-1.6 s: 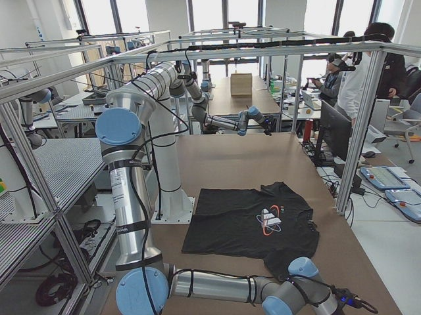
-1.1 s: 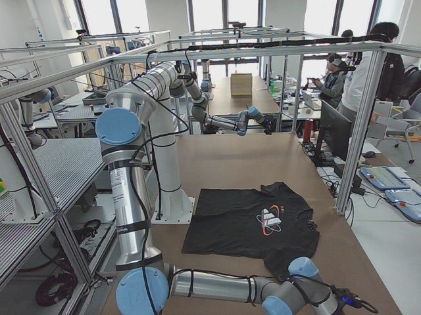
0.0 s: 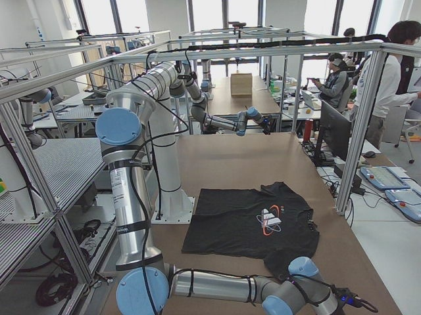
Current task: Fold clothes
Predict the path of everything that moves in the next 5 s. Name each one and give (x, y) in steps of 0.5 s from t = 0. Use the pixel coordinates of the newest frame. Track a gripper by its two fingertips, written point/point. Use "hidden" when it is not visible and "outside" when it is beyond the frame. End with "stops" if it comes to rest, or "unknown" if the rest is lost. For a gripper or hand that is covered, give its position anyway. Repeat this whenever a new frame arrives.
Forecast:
right gripper: outside outside (343, 314)/(348, 314) (310, 286)/(314, 284) (292, 275)/(297, 273) (287, 278)/(291, 276) (281, 281)/(285, 279) (278, 282)/(282, 280) (279, 278)/(281, 278) (280, 255)/(282, 255) (287, 235)/(289, 235)

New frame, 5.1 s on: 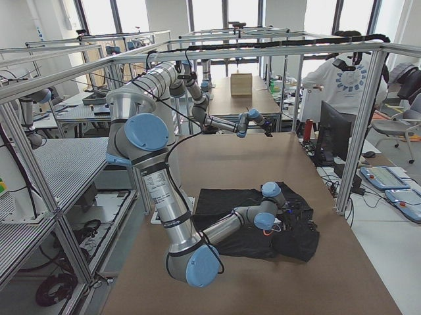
left gripper: (270, 137)/(272, 136) (270, 137)/(273, 136) (271, 137)/(274, 136) (270, 137)/(273, 136) (269, 137)/(272, 136) (270, 137)/(272, 136) (270, 137)/(273, 136) (271, 140)/(274, 139) (273, 146)/(275, 145) (275, 155)/(278, 154) (280, 171)/(282, 170)
right gripper: (290, 230)/(292, 230) (290, 231)/(292, 230) (289, 231)/(292, 231) (288, 235)/(291, 234) (285, 240)/(289, 238) (276, 244)/(280, 243) (267, 249)/(271, 247) (262, 252)/(266, 250) (260, 252)/(264, 250) (260, 252)/(264, 250) (264, 253)/(268, 251)

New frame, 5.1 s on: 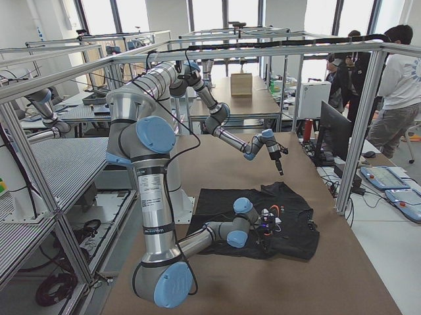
left gripper: (281, 175)/(284, 174) (282, 177)/(285, 176) (283, 180)/(286, 178) (283, 181)/(286, 180) (282, 182)/(284, 181) stops

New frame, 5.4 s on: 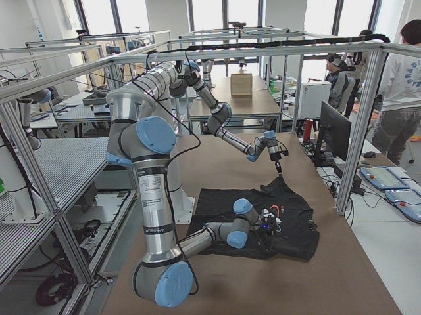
left gripper: (280, 177)/(282, 177) (280, 174)/(281, 174) (280, 179)/(281, 178) (280, 188)/(281, 188) (280, 197)/(281, 197) (275, 199)/(277, 198) (269, 198)/(272, 197) (263, 196)/(266, 195) (256, 193)/(259, 192) (251, 190)/(253, 189) (248, 189)/(251, 188)
right gripper: (266, 253)/(270, 251) (266, 253)/(270, 251) (266, 254)/(270, 252) (266, 255)/(270, 253) (267, 256)/(271, 254) (267, 256)/(271, 254) (267, 256)/(271, 254) (267, 255)/(271, 253) (262, 251)/(266, 249) (248, 249)/(252, 247) (223, 252)/(226, 250)

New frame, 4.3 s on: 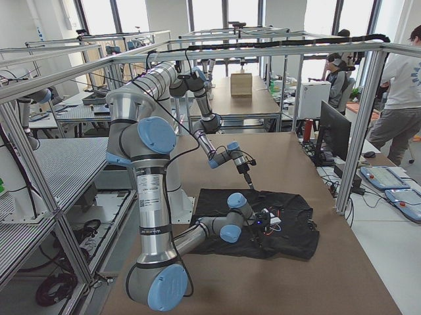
left gripper: (252, 191)/(255, 190) (249, 190)/(252, 188) (246, 188)/(249, 187) (244, 188)/(247, 187) (243, 188)/(246, 187) (243, 189)/(245, 188) (242, 190)/(245, 188) (242, 190)/(245, 188) (241, 190)/(243, 188) (230, 190)/(232, 188) (218, 190)/(221, 188)
right gripper: (259, 248)/(262, 246) (233, 251)/(237, 249) (207, 254)/(211, 252) (188, 255)/(192, 253) (180, 254)/(184, 252) (180, 254)/(184, 252) (180, 253)/(184, 251) (181, 253)/(184, 252) (182, 252)/(184, 252) (185, 250)/(187, 249) (188, 248)/(190, 247)

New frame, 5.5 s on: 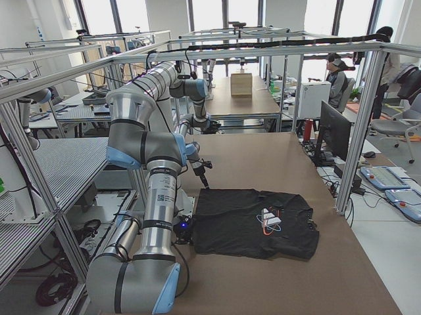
black printed T-shirt: (253, 224) (253, 224) (253, 224) (253, 224) (253, 223) (251, 221) (253, 221) (258, 221) (266, 223) (272, 223) (275, 223)
left gripper: (207, 190)/(210, 188) (205, 189)/(207, 188) (202, 189)/(204, 188) (200, 188)/(201, 188) (201, 184)/(202, 183) (197, 178)/(198, 177) (204, 174)/(205, 173) (223, 172)/(224, 172) (243, 169)/(244, 169) (260, 170)/(261, 169) (269, 170)/(270, 169)
right gripper: (191, 245)/(193, 245) (191, 246)/(193, 245) (191, 246)/(193, 245) (191, 246)/(193, 245) (190, 243)/(192, 242) (189, 237)/(191, 237) (198, 228)/(200, 228) (218, 217)/(220, 217) (246, 226)/(248, 225) (271, 233)/(273, 233) (285, 238)/(287, 237)

